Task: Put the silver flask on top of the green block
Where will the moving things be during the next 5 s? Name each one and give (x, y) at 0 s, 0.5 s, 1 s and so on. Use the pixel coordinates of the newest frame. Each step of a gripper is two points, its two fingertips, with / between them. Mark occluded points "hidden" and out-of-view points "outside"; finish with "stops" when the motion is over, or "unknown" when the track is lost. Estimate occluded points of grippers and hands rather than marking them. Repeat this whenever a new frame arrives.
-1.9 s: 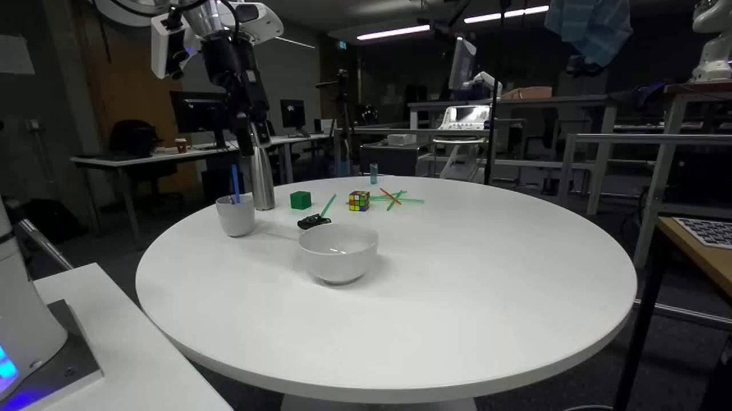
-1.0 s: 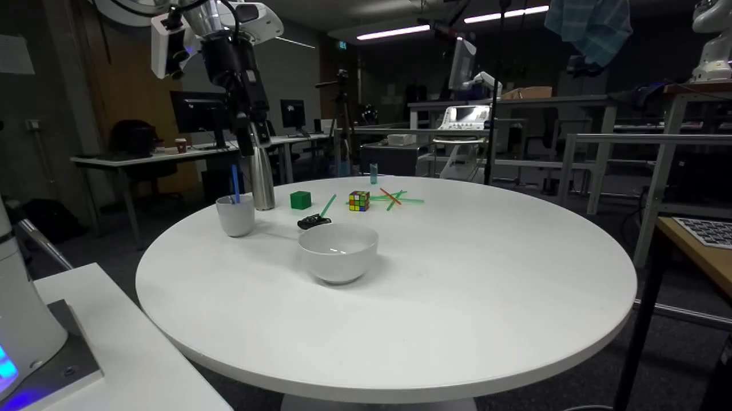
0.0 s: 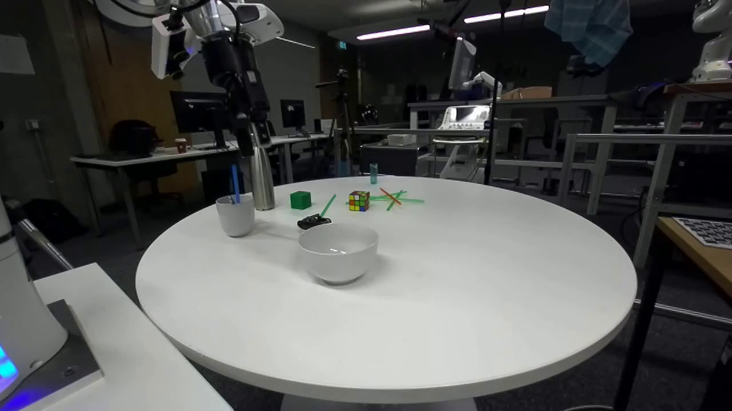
robot gripper: (247, 155)/(267, 143) (251, 164)/(279, 153) (249, 161)/(282, 153) (244, 152)/(280, 148) (235, 139)/(274, 140) (233, 130)/(273, 133) (245, 136)/(283, 139) (245, 140)/(282, 143) (242, 140)/(278, 144) (238, 140)/(274, 146) (237, 142)/(272, 149)

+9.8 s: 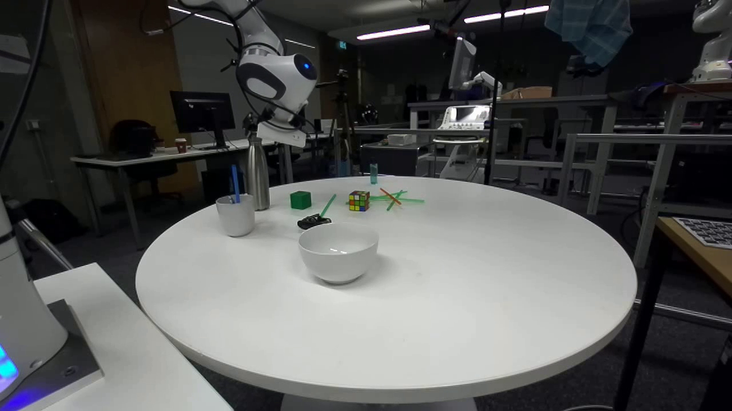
robot gripper: (245, 140)/(277, 150) (244, 141)/(276, 151) (243, 142)/(275, 152) (242, 143)/(274, 153) (240, 142)/(272, 152) (238, 142)/(271, 152) (235, 143)/(267, 154) (235, 144)/(263, 154) (242, 145)/(253, 148) (244, 142)/(255, 145) (246, 138)/(258, 142)

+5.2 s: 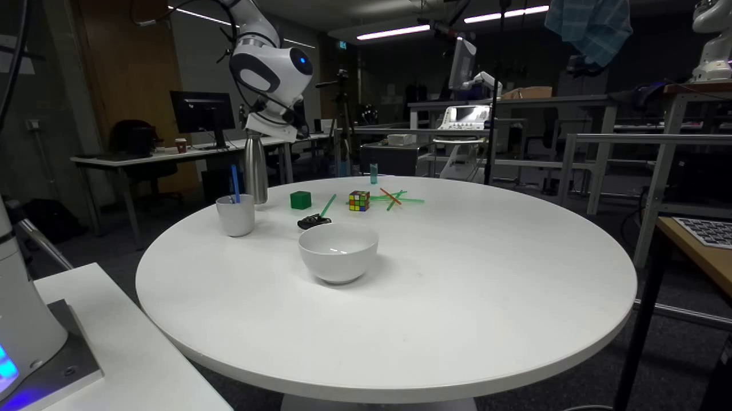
silver flask: (255, 169) (264, 169) (272, 167) (282, 162) (290, 153) (293, 152) (296, 155) (291, 158) (289, 158) (293, 154) (294, 153)
robot gripper: (247, 137)/(258, 140) (254, 137)/(266, 140) (262, 135)/(273, 138) (270, 130)/(281, 133) (277, 122)/(288, 125) (279, 121)/(290, 123) (281, 124)/(292, 127) (280, 126)/(291, 129) (279, 126)/(291, 128) (283, 122)/(294, 124) (284, 121)/(295, 124)

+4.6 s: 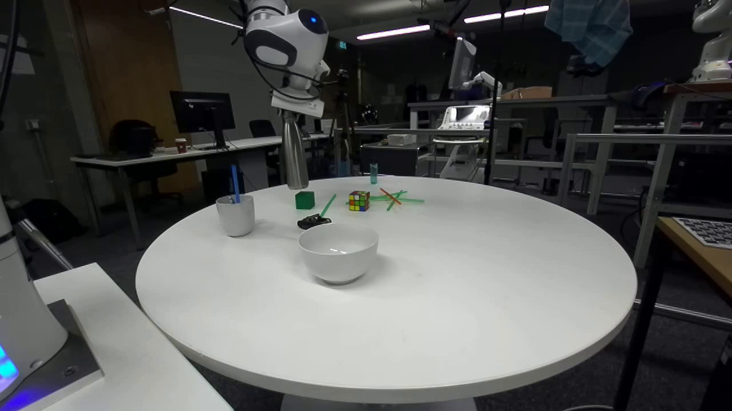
robot gripper: (284, 121)/(295, 123) (284, 121)/(295, 124) (284, 122)/(296, 124) (285, 122)/(296, 125) (288, 124)/(299, 126) (290, 125)/(301, 127) (291, 126)/(303, 128) (292, 126)/(305, 128) (284, 122)/(313, 128) (280, 119)/(317, 125) (280, 104)/(318, 108)

